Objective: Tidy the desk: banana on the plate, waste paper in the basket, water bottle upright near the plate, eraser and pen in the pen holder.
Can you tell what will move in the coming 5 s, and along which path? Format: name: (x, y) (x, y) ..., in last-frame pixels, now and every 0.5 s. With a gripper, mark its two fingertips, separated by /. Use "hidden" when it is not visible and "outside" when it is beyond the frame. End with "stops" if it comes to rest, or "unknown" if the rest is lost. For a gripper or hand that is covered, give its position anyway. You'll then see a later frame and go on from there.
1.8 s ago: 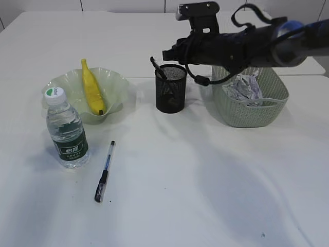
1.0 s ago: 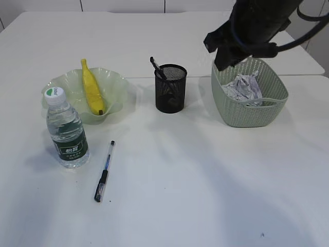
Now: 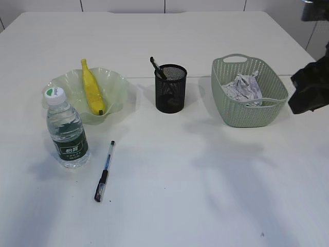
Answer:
robot's left gripper: outside outside outside (64, 169)/(90, 173) (93, 182)/(116, 184) (93, 183)/(115, 183) (89, 185)/(111, 184) (94, 185)/(115, 186) (97, 188)/(118, 189) (96, 188)/(116, 189) (98, 199)/(118, 201)
robot's right gripper: (292, 107)/(305, 105) (300, 110)/(313, 107) (304, 110)/(317, 107) stops

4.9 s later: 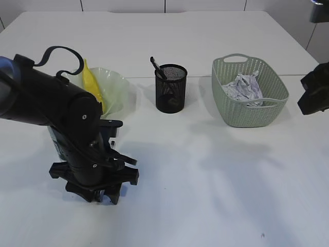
clear pen with black grip: (105, 171) (106, 171) (108, 171) (112, 171) (114, 173) (113, 166) (115, 150) (125, 131) (143, 104) (154, 90) (159, 96)
robot's left gripper: (97, 199)/(117, 200) (101, 195)/(121, 197) (104, 193)/(118, 195) (109, 194)/(114, 194) (107, 194)/(110, 195) (106, 185)/(109, 186) (98, 172)/(101, 173) (106, 144)/(108, 146) (128, 120)/(130, 123) (133, 101)/(135, 104) (131, 109)/(133, 112)

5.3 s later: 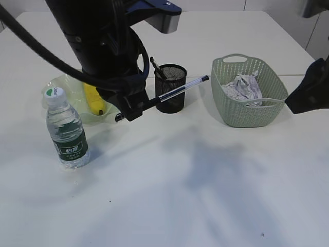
clear pen with black grip: (162, 98) (162, 99) (173, 102) (174, 103) (176, 103) (180, 104) (181, 105) (182, 106) (182, 107) stops
robot's left gripper: (135, 112)/(137, 114) (136, 112)/(137, 114) (145, 117)/(147, 120) (146, 118)/(148, 120) (148, 118)/(150, 121) (153, 120)/(155, 123) (154, 121)/(156, 123) stops
robot's right gripper: (293, 105)/(303, 97) (313, 133)/(324, 123) (300, 136)/(311, 122) (265, 114)/(273, 97) (238, 111)/(240, 91) (202, 101)/(201, 82) (196, 101)/(195, 83) (186, 104)/(184, 86) (175, 116)/(172, 99) (174, 116)/(171, 98) (176, 114)/(174, 97)

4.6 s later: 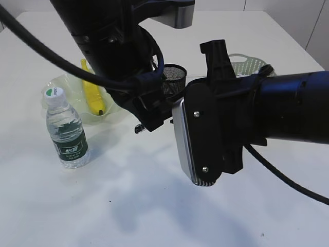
clear pen with black grip: (182, 107) (182, 109) (182, 112) (182, 112) (182, 111) (182, 111) (180, 109) (184, 84) (192, 60) (198, 44) (201, 35)
robot's left gripper: (156, 122)/(158, 125) (156, 122)/(158, 125) (156, 121)/(158, 123) (151, 118)/(157, 124) (139, 107)/(156, 126) (118, 72)/(138, 91) (89, 37)/(114, 55) (46, 15)/(72, 27) (35, 23)/(64, 34) (9, 64)/(40, 71) outside
robot's right gripper: (175, 115)/(172, 98) (176, 112)/(173, 99) (175, 112)/(175, 108) (175, 112)/(175, 108) (175, 111)/(174, 107) (175, 111)/(174, 107) (174, 109)/(174, 105) (178, 92)/(179, 89) (195, 68)/(197, 66) (198, 56)/(200, 54) (184, 41)/(186, 40)

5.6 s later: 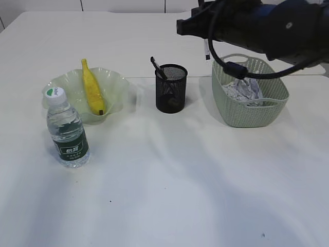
clear pen with black grip: (204, 25) (205, 25) (207, 26) (194, 26) (183, 31) (178, 38) (176, 46) (175, 50) (173, 55) (170, 80) (169, 82)
robot's right gripper: (196, 16)/(198, 16) (176, 25)/(178, 25) (200, 20)/(201, 20) (188, 24)/(190, 24) (178, 26)/(179, 26) (176, 37)/(177, 37) (172, 44)/(173, 43) (170, 54)/(171, 53) (169, 54)/(172, 53) stops

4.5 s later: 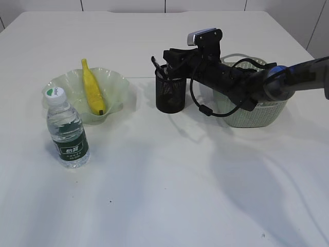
robot's right gripper: (168, 54)/(172, 52) (166, 54)/(174, 52) (166, 40)/(174, 37) (167, 34)/(175, 32) (177, 14)/(187, 14) (179, 18)/(188, 21) (228, 9)/(238, 12) (269, 10)/(280, 13) outside outside outside

